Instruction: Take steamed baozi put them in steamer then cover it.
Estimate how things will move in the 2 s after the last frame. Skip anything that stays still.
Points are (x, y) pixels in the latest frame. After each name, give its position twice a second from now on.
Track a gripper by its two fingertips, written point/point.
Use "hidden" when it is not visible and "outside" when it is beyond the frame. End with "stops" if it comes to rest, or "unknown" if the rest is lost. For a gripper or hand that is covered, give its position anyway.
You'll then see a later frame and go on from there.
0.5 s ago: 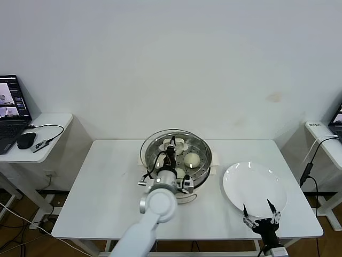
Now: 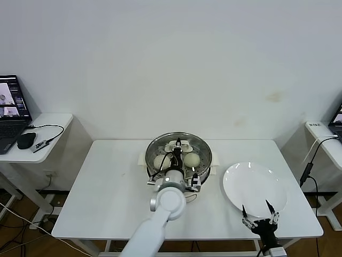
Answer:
robot's left gripper: (180, 138)/(180, 139) (180, 140)/(180, 141) (180, 140)/(181, 146) (168, 141)/(176, 157) (118, 165)/(141, 175)
robot's right gripper: (266, 200)/(244, 204) (265, 200)/(243, 204) (263, 201)/(241, 205) (264, 202)/(242, 207) (259, 203)/(237, 208)

